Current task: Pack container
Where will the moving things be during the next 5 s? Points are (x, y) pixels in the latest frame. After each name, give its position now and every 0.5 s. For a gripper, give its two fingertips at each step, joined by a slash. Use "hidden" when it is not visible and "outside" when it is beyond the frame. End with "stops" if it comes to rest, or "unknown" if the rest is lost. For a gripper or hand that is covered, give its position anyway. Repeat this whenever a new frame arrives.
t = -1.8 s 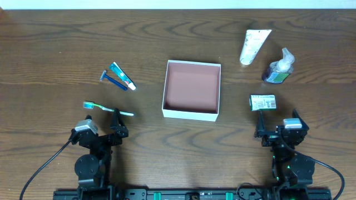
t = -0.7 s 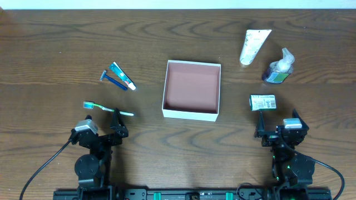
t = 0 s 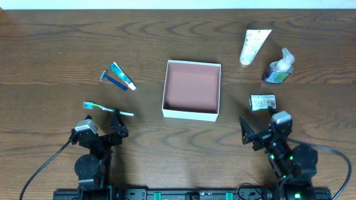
right gripper: (240, 117)/(270, 106) (228, 87)/(250, 79) (206, 103)/(217, 94) (214, 107)/(217, 100) (215, 109)/(218, 101) (217, 110)/(218, 102) (218, 110)/(219, 102) (218, 110)/(220, 102) (220, 99)/(220, 91) (224, 73)/(222, 64) (254, 64)/(254, 52)

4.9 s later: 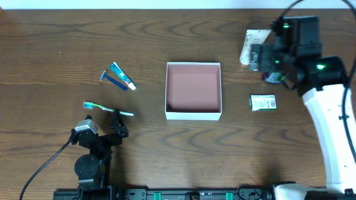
clear pump soap bottle: (279, 69) (279, 69) (279, 69) (279, 69) (278, 69) (278, 70) (281, 69) (278, 69) (217, 60) (190, 62) (181, 66)
right gripper: (251, 63)/(251, 52) (263, 64)/(264, 51) (272, 65)/(274, 50) (272, 65)/(274, 51) (275, 64)/(276, 54) (276, 64)/(277, 56) (283, 64)/(285, 55) (286, 64)/(286, 54) (222, 55)/(218, 44) (192, 57)/(186, 46) (182, 60)/(177, 50)

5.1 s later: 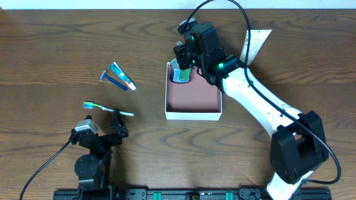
right gripper: (180, 61)/(175, 51) (178, 63)/(173, 53) (176, 66)/(168, 53) (176, 64)/(166, 48) (182, 68)/(175, 53) (185, 80)/(182, 66) (178, 92)/(175, 80) (170, 103)/(169, 94) (171, 101)/(170, 91) (170, 99)/(171, 87) (170, 95)/(171, 84)

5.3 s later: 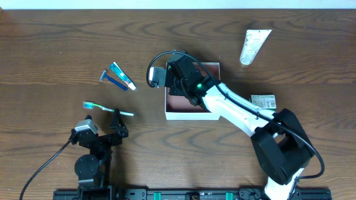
right gripper: (171, 93)/(172, 82) (169, 93)/(170, 82) (165, 92)/(167, 81) (207, 75)/(208, 62) (248, 57)/(247, 42) (260, 46)/(259, 30) (254, 45)/(250, 28) (254, 45)/(251, 30) (254, 48)/(252, 39) (253, 47)/(250, 39) (253, 42)/(251, 35)

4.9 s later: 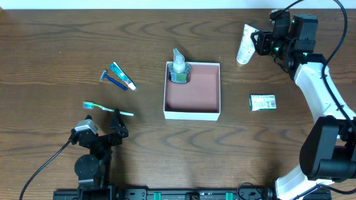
white lotion tube: (248, 45) (245, 41) (248, 42) (229, 47) (220, 53) (210, 59) (200, 66) stops
right gripper: (254, 42)/(251, 35) (252, 41)/(250, 34) (257, 39)/(254, 33) (239, 44)/(235, 39) (226, 47)/(223, 43) (213, 50)/(210, 46) (200, 53)/(197, 49) (200, 55)/(198, 51) (201, 56)/(198, 53) (200, 57)/(199, 53) (198, 56)/(201, 54)

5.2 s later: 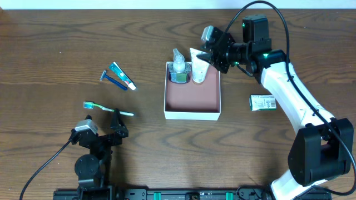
green and white soap packet: (263, 102) (263, 102) (263, 102) (263, 102) (263, 102) (262, 102) (261, 102) (259, 103) (258, 102) (257, 98) (255, 93)
right gripper: (197, 56)/(202, 54) (192, 53)/(208, 55) (225, 70)/(232, 64) (262, 89)/(258, 74) (257, 96)/(256, 82) (252, 103)/(253, 90) (249, 105)/(250, 92) (251, 106)/(253, 95) (252, 107)/(253, 97) (250, 103)/(250, 94) (248, 96)/(248, 89)

